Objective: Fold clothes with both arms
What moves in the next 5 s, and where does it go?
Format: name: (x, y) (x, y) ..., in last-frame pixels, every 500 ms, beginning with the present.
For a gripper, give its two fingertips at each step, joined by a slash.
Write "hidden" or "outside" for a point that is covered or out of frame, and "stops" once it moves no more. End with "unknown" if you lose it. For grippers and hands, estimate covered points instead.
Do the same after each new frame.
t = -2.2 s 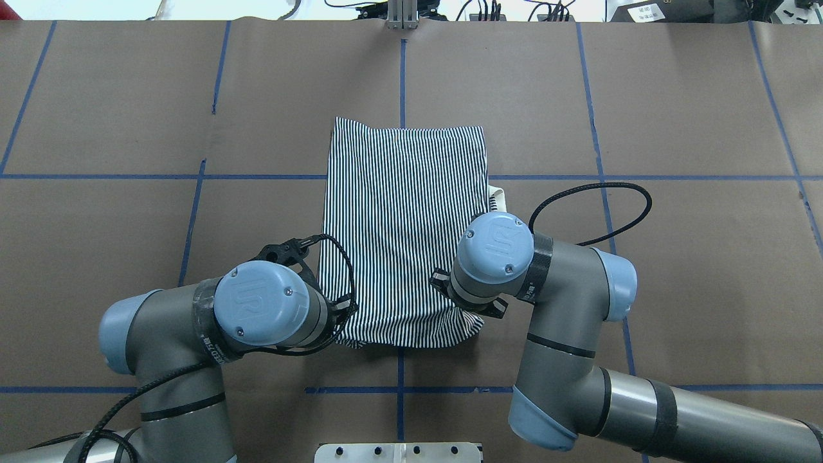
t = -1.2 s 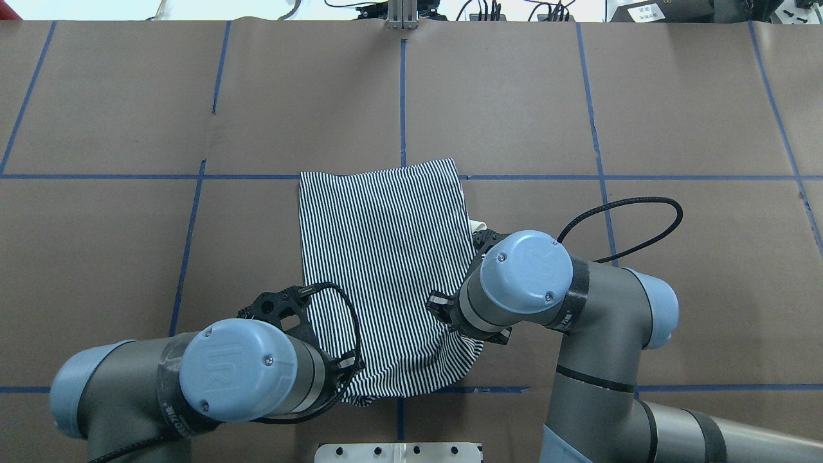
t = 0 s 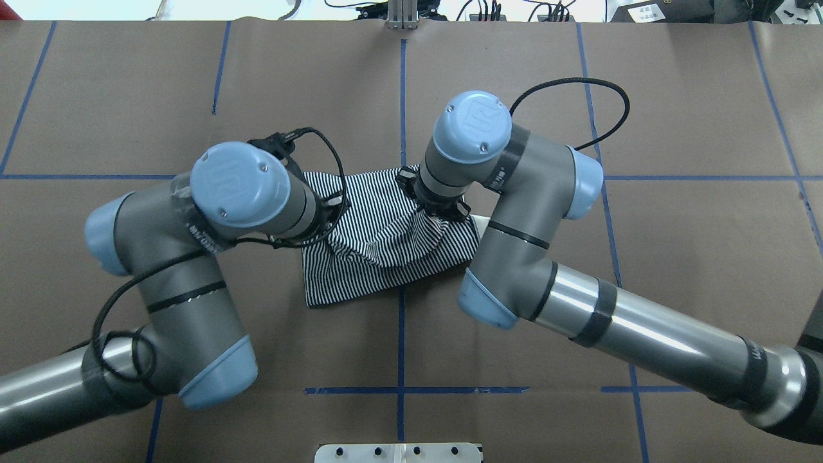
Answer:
robot's left gripper: (322, 232)/(324, 231) (280, 150)/(306, 140) (274, 158)/(317, 139) (319, 192)/(353, 162) (361, 211)/(389, 179) (384, 208)/(405, 181) (379, 208)/(398, 186) (378, 210)/(396, 190) (380, 216)/(398, 196) (382, 223)/(399, 204) (387, 223)/(396, 212)
robot's right gripper: (424, 212)/(426, 214) (430, 145)/(460, 160) (437, 124)/(478, 145) (466, 113)/(511, 126) (477, 116)/(521, 127) (480, 118)/(524, 128) (484, 120)/(528, 131) (500, 118)/(544, 129) (512, 117)/(557, 127) stops

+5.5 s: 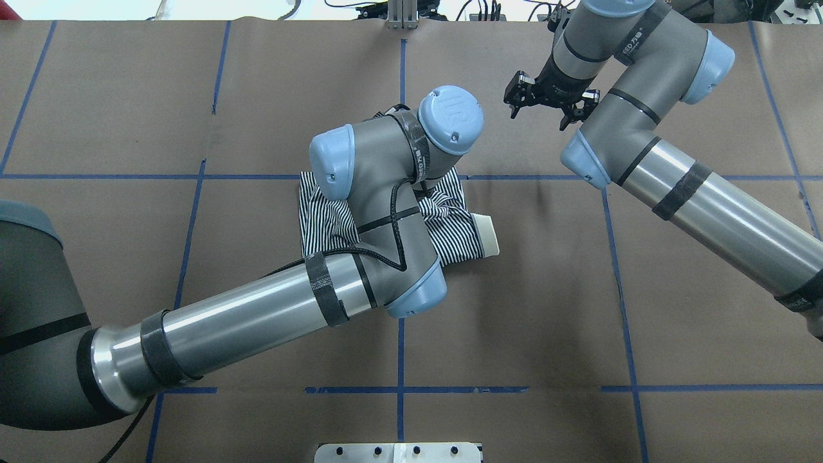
robot's left gripper: (386, 207)/(386, 206) (380, 165)/(380, 165) (382, 141)/(384, 138) (360, 143)/(382, 114) (304, 151)/(338, 119) (239, 155)/(281, 127) (227, 150)/(271, 121) (219, 148)/(263, 119) (218, 147)/(261, 118) (212, 141)/(258, 115) (121, 116)/(182, 102)
robot's right gripper: (514, 116)/(559, 127) (514, 116)/(559, 127) (514, 115)/(559, 126) (516, 116)/(560, 127) (502, 125)/(548, 136) (446, 170)/(495, 172) (428, 184)/(474, 178) (427, 182)/(471, 173) (457, 148)/(499, 136) (473, 117)/(516, 102) (556, 95)/(605, 81)

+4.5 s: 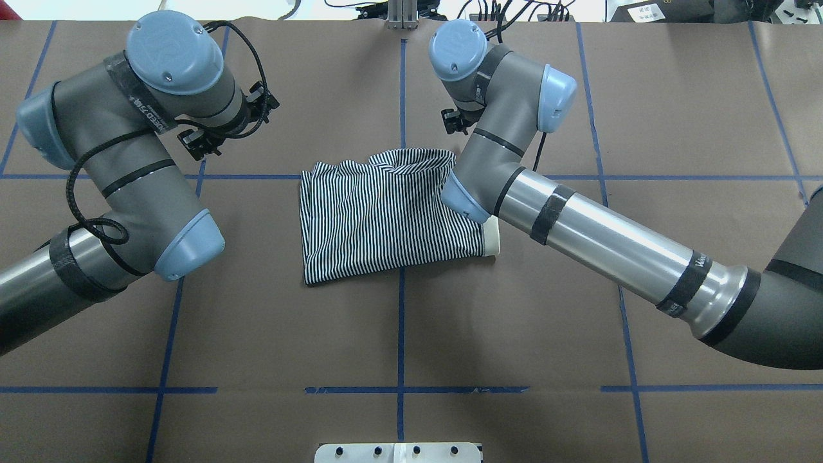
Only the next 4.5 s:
robot's left gripper: (210, 141)/(257, 114) (117, 115)/(178, 102) outside outside outside outside outside outside outside outside
robot's right gripper: (474, 115)/(517, 101) (561, 94)/(610, 80) (750, 101)/(801, 84) outside outside outside outside outside outside outside

